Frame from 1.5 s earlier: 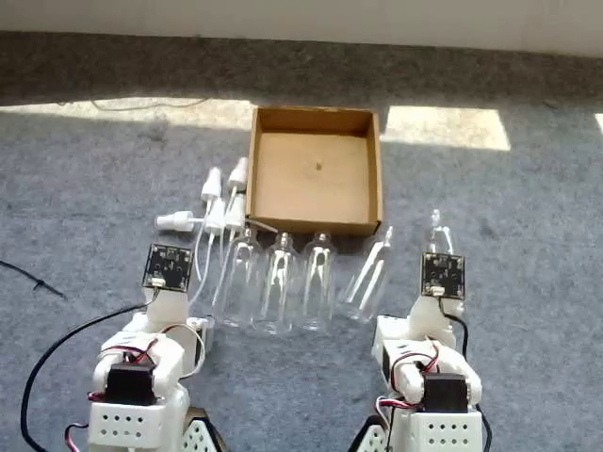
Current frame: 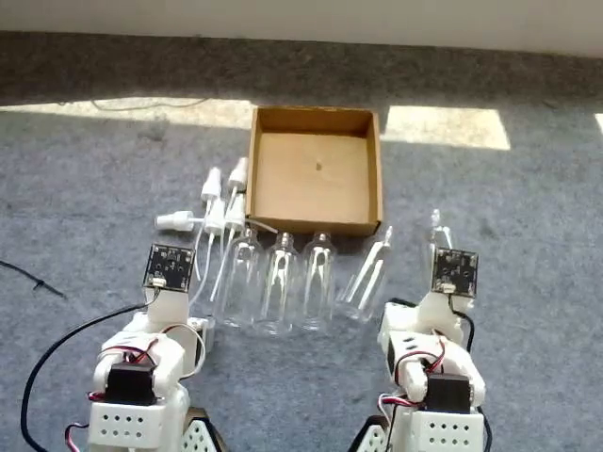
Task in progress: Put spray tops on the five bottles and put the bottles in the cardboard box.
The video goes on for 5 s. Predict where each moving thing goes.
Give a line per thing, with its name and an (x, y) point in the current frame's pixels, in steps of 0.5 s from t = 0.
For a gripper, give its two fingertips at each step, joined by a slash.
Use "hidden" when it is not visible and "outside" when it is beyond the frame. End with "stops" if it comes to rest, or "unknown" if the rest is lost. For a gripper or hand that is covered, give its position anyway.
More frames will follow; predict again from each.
clear plastic bottle: (367, 277) (367, 277) (367, 277) (367, 277) (370, 272) hidden hidden hidden hidden (390, 299) (405, 291)
white spray top: (207, 207) (207, 207) (207, 207) (207, 207) (207, 207) (207, 207) (207, 207) (201, 206) (191, 205) (185, 204) (185, 204)
white spray top: (233, 196) (233, 196) (233, 196) (233, 196) (233, 196) (233, 196) (233, 196) (227, 194) (218, 191) (213, 189) (213, 189)
white spray top: (210, 241) (210, 241) (210, 241) (210, 241) (210, 241) (210, 241) (210, 241) (205, 241) (196, 241) (191, 241) (191, 241)
white spray top: (231, 234) (231, 234) (231, 234) (231, 234) (231, 234) (231, 234) (231, 234) (225, 233) (216, 231) (210, 230) (210, 230)
white spray top: (198, 221) (198, 221) (198, 221) (198, 221) (198, 221) (198, 221) (198, 221) (195, 219) (190, 214) stops
right gripper: (400, 309)/(443, 315) (400, 284)/(445, 288) (400, 259)/(447, 261) (373, 254)/(417, 256) (358, 262)/(402, 267) (381, 265)/(424, 266) (395, 253)/(437, 247) (388, 258)/(429, 250) (373, 280)/(415, 274) (369, 297)/(410, 291) (391, 264)/(433, 261)

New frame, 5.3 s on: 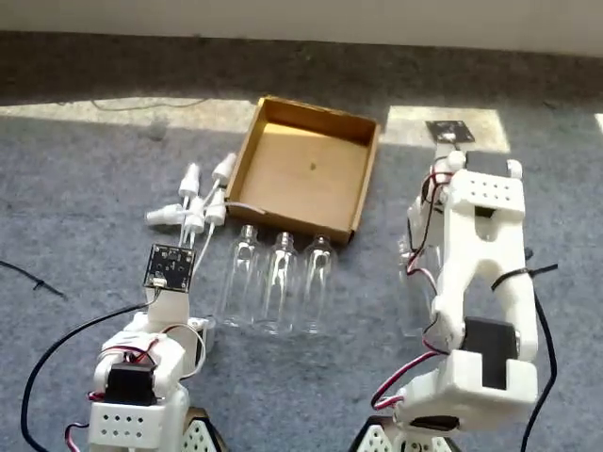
clear plastic bottle: (447, 261) (447, 261) (446, 261) (448, 258) (464, 247) (440, 260) (417, 272) (413, 275) (413, 275) (413, 275) (408, 271)
left gripper: (175, 325)/(188, 327) (175, 325)/(188, 327) (175, 325)/(188, 327) (175, 325)/(188, 327) (167, 320)/(181, 322) (127, 297)/(143, 299) (87, 274)/(106, 276) (108, 228)/(136, 231) (139, 196)/(171, 199) (163, 190)/(188, 193) (175, 173)/(195, 177)
right gripper: (413, 250)/(456, 250) (415, 250)/(458, 248) (417, 250)/(459, 247) (421, 244)/(462, 241) (442, 217)/(485, 219) (416, 234)/(461, 234) (390, 250)/(436, 248) (384, 254)/(432, 250) (383, 254)/(432, 250) (383, 254)/(432, 250) (378, 249)/(427, 245)

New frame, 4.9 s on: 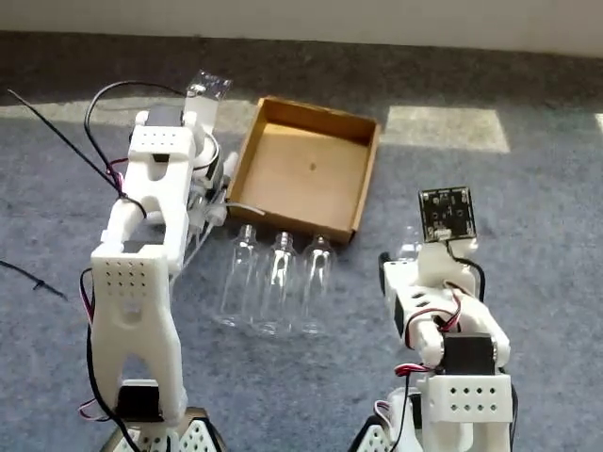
clear plastic bottle: (413, 275) (388, 253) (363, 237) (337, 247) (331, 251) (339, 250) (347, 249) (346, 248) (346, 248) (351, 244) (356, 239)
white spray top: (187, 204) (158, 149) (152, 108) (241, 118) (290, 135) (312, 155) (334, 175) (342, 202) (348, 211) (353, 205) (358, 199)
white spray top: (187, 212) (153, 238) (126, 259) hidden hidden hidden (126, 259) hidden hidden hidden hidden
left gripper: (182, 186)/(202, 189) (147, 124)/(166, 127) (137, 75)/(159, 79) (228, 75)/(265, 89) (279, 90)/(320, 107) (304, 114)/(340, 131) (330, 138)/(361, 154) (325, 150)/(361, 172) (314, 129)/(360, 158) (289, 140)/(338, 169) (264, 151)/(316, 179)
right gripper: (383, 254)/(432, 250) (358, 230)/(407, 223) (333, 213)/(382, 203) (305, 228)/(350, 208) (299, 234)/(342, 209) (308, 236)/(351, 208) (317, 237)/(359, 206) (316, 236)/(362, 207) (316, 232)/(364, 206) (321, 222)/(371, 202) (327, 212)/(377, 199)

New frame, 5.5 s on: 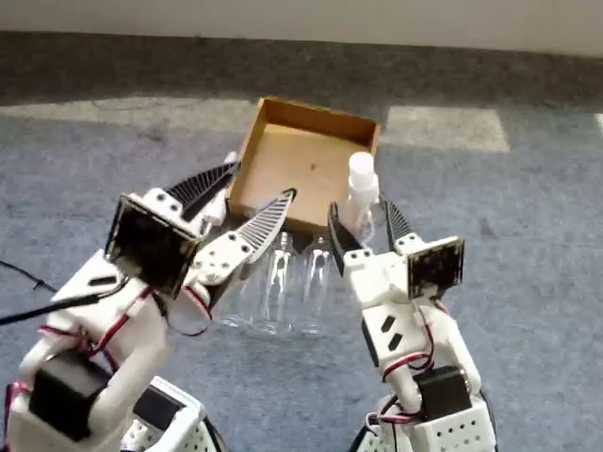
clear plastic bottle: (361, 235) (363, 177) (380, 130) (362, 121) (356, 120) (356, 116) (357, 118) (357, 122) (360, 126) (367, 131) (361, 132)
white spray top: (363, 193) (366, 127) (387, 86) (366, 80) (359, 82) (360, 78) (360, 83) (360, 89) (365, 93) (376, 101) (367, 103)
left gripper: (239, 162)/(294, 189) (244, 213)/(285, 226) (232, 214)/(272, 227) stops
right gripper: (333, 202)/(384, 195) (332, 144)/(390, 143) (354, 95)/(409, 99) (338, 92)/(387, 92) (334, 92)/(381, 92) (334, 88)/(381, 88) (336, 92)/(382, 92) (337, 98)/(382, 97) (340, 100)/(385, 99) (346, 105)/(392, 105) (341, 109)/(387, 106)

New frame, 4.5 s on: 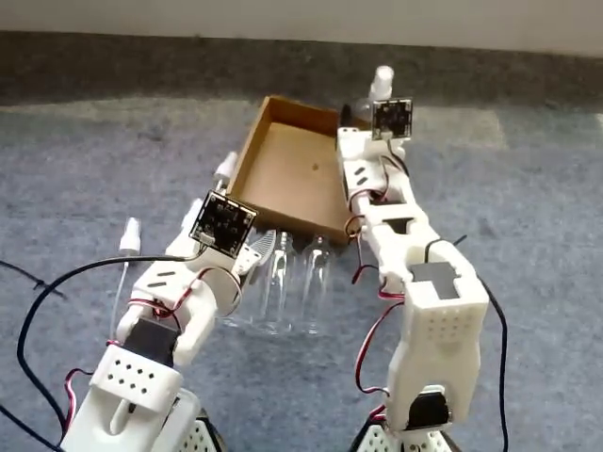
clear plastic bottle: (367, 131) (361, 132) (356, 133) (353, 130) (354, 132) hidden hidden (355, 133) stops
white spray top: (376, 101) (367, 103) (358, 106) (354, 100) (356, 108) hidden hidden hidden (359, 110) stops
left gripper: (235, 217)/(274, 231) (235, 217)/(274, 231) (235, 217)/(274, 231) (235, 217)/(274, 231) (235, 217)/(274, 231) (235, 217)/(274, 231) (235, 217)/(274, 231) (235, 217)/(274, 231) (202, 209)/(244, 218) (148, 241)/(185, 245) (94, 272)/(127, 271)
right gripper: (346, 105)/(392, 105) (341, 109)/(387, 106) (336, 112)/(382, 107) (334, 97)/(381, 91) (335, 85)/(382, 79) (336, 65)/(386, 59) (339, 40)/(391, 35) (347, 0)/(400, 0) (391, 71)/(448, 73) (381, 161)/(431, 159) (371, 250)/(414, 245)

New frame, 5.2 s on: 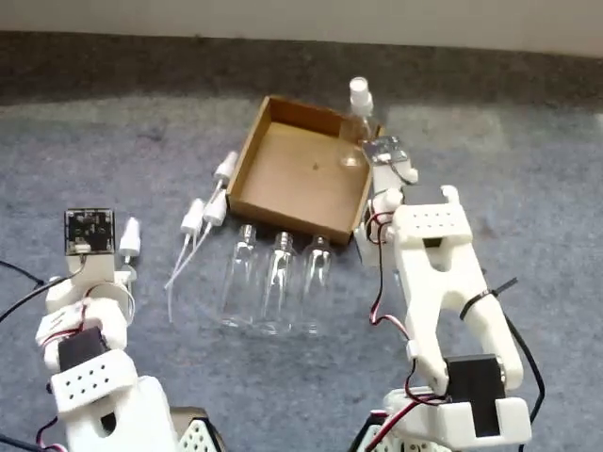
clear plastic bottle: (411, 292) (411, 292) (411, 292) (420, 287) (429, 280) (431, 286) (432, 293) stops
left gripper: (89, 284)/(122, 282) (99, 298)/(130, 296) (99, 298)/(130, 296) (100, 290)/(132, 290) (91, 273)/(124, 274) (67, 213)/(102, 217) (138, 170)/(171, 178) (166, 164)/(199, 172) (177, 166)/(210, 172) (183, 158)/(217, 165) (191, 155)/(225, 163)
right gripper: (365, 265)/(405, 258) (368, 281)/(408, 274) (373, 282)/(412, 276) (387, 268)/(430, 267) (399, 257)/(446, 260) (409, 268)/(452, 270) (409, 275)/(452, 275) stops

